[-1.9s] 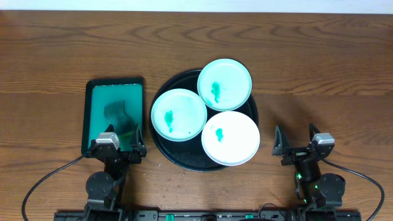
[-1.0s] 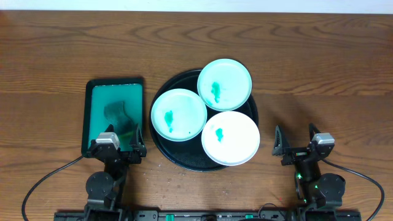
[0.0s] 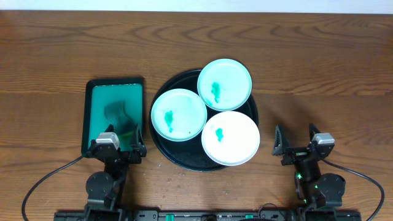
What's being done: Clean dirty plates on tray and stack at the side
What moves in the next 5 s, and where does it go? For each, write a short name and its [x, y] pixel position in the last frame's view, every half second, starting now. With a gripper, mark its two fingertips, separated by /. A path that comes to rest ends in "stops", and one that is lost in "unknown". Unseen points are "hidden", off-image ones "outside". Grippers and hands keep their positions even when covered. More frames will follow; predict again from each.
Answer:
robot's left gripper: [114, 127]/[137, 126] [114, 127]/[138, 126] [120, 132]/[142, 127] [118, 109]/[144, 103] [118, 106]/[144, 99] [117, 113]/[143, 107] [99, 131]/[125, 119] [97, 130]/[128, 115] [94, 135]/[122, 117] stops
robot's right gripper: [278, 127]/[309, 124] [278, 127]/[309, 124] [280, 126]/[311, 124] [274, 130]/[305, 124] [274, 96]/[306, 90] [237, 99]/[263, 99] [223, 91]/[250, 86] [222, 89]/[250, 85] [195, 107]/[213, 106] [200, 110]/[215, 111] [198, 119]/[211, 118]

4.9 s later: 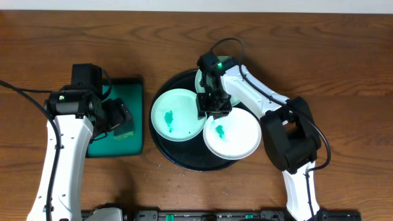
green sponge: [119, 119] [119, 119] [119, 119] [119, 119] [119, 119] [119, 119] [119, 119] [119, 119] [120, 115] [120, 111] [108, 97]
robot's left gripper: [95, 135]/[123, 117] [95, 135]/[123, 117] [95, 135]/[123, 117] [95, 135]/[123, 117] [95, 135]/[123, 117] [102, 131]/[117, 121] [104, 124]/[120, 115] [113, 122]/[125, 116] [115, 119]/[123, 115] [119, 118]/[120, 117] [104, 92]/[105, 91]
robot's right gripper: [199, 119]/[212, 119] [198, 123]/[211, 122] [195, 109]/[208, 106] [194, 112]/[206, 109] [201, 113]/[203, 113] [202, 114]/[202, 114] [202, 114]/[202, 114] [203, 116]/[203, 116] stops

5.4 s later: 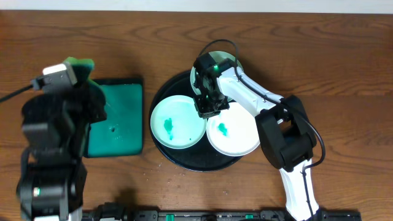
mint green plate: [178, 122] [178, 122] [178, 122] [178, 122] [178, 122] [182, 121] [186, 119] [186, 119] [182, 119] [176, 118] [176, 122]
mint green plate: [217, 77] [217, 77] [217, 77] [217, 77] [217, 77] [223, 78] [227, 78] [228, 78] [224, 78] [219, 78] [215, 77]
green sponge: [82, 72] [86, 78] [115, 103] [134, 105] [153, 116] [165, 121] [182, 121] [195, 121] [195, 121] [171, 116] [163, 122]
robot's left gripper: [82, 84]/[84, 83] [81, 83]/[83, 82] [112, 108]/[113, 107] [132, 101]/[134, 101] [160, 115]/[161, 114] [165, 122]/[166, 122] [191, 119]/[192, 119] [204, 117]/[205, 116] [193, 117]/[194, 116] [160, 112]/[161, 112] [159, 123]/[160, 123]

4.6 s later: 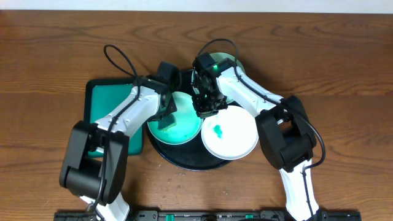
mint green plate: [175, 118] [177, 123] [177, 123] [177, 123] [177, 123] [177, 123] [177, 123] [177, 123] [178, 116] [180, 110] [180, 99]
green sponge: [165, 115] [163, 124] [192, 125] [174, 123] [153, 121] [123, 120] [121, 125] [122, 126] hidden hidden hidden
robot's left gripper: [155, 112]/[156, 112] [166, 126]/[168, 126] [194, 121]/[195, 121] [169, 121]/[171, 121] [153, 116]/[154, 115] [113, 116]/[115, 115] [109, 125]/[125, 117] [106, 115]/[130, 105] [102, 130]/[129, 120] stops
robot's right gripper: [202, 118]/[202, 118] [203, 120]/[203, 120] [204, 120]/[204, 120] [204, 120]/[204, 120] [204, 120]/[204, 120] [204, 120]/[204, 120] [204, 120]/[204, 120] [203, 119]/[203, 119] [202, 115]/[202, 115] [215, 110]/[215, 110] [209, 99]/[209, 99]

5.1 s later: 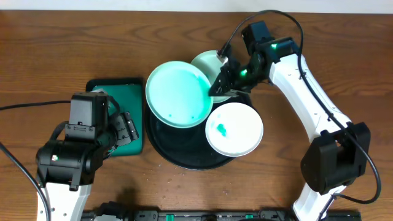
mint green plate: [179, 95] [196, 85] [194, 84] [179, 89] [161, 74] [180, 98] [196, 83] [184, 77] [196, 81] [203, 84] [198, 84]
robot's right gripper: [209, 94]/[209, 94] [227, 79]/[227, 79] [227, 85]/[227, 85] [214, 92]/[214, 92] [191, 74]/[191, 74] [211, 98]/[211, 98] [223, 82]/[223, 82] [214, 80]/[214, 80] [231, 85]/[231, 85] [233, 85]/[233, 85] [229, 81]/[229, 81]

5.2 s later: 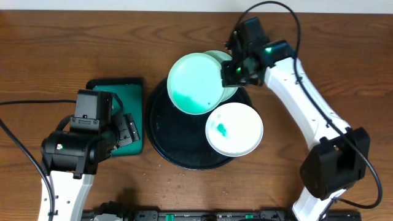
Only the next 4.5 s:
mint green plate: [196, 83] [196, 93] [196, 90] [201, 92] [204, 95] [204, 98] [200, 100] [219, 84] [278, 71] [306, 87]
robot's right gripper: [224, 81]/[224, 81] [220, 82]/[220, 82] [219, 76]/[219, 76] [212, 76]/[212, 76] [208, 76]/[208, 76] [210, 75]/[210, 75] [196, 93]/[196, 93] [243, 70]/[243, 70] [339, 75]/[339, 75] [344, 105]/[344, 105]

